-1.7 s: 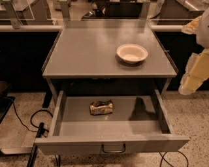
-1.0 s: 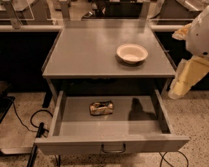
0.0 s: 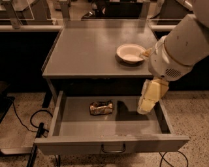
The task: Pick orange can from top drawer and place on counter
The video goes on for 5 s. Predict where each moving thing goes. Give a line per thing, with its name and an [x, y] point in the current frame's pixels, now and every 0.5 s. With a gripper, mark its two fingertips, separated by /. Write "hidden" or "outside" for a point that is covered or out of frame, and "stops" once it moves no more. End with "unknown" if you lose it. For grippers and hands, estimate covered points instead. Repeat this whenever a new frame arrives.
robot gripper with yellow fingers: [141, 112]/[140, 56] [132, 118]/[130, 63] [121, 121]/[119, 70] [118, 122]/[116, 74] [114, 123]/[113, 76] [110, 123]/[110, 78] [108, 122]/[110, 79] [109, 123]/[110, 81] [109, 126]/[110, 84] [109, 127]/[110, 87] [107, 127]/[108, 87]

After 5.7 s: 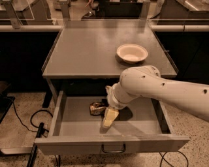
crumpled orange can: [102, 108] [102, 108] [102, 108] [102, 108] [102, 108] [102, 108] [99, 111] [99, 112] [99, 113] [99, 111] [100, 107]
robot gripper with yellow fingers: [105, 127]/[106, 87] [106, 127]/[107, 89] [105, 127]/[106, 90] [104, 127]/[105, 92] [103, 127]/[104, 93] [102, 127]/[104, 96] [102, 122]/[104, 103] [102, 120]/[103, 105] [102, 120]/[103, 105] [102, 119]/[104, 104] [103, 117]/[104, 101]

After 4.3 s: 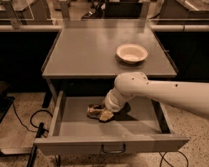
crumpled orange can: [99, 112] [99, 109] [98, 103] [97, 98] [94, 83] [92, 68] [92, 63] [88, 57] [83, 55] [77, 55] [74, 55]
robot gripper with yellow fingers: [102, 120]/[103, 105] [102, 118]/[104, 102] [102, 113]/[104, 97] [100, 108]/[102, 91] [97, 93]/[99, 77] [95, 78]/[97, 62] [95, 72]/[97, 57] [91, 65]/[92, 50] [86, 63]/[87, 48] [80, 62]/[81, 48] [78, 62]/[79, 48]

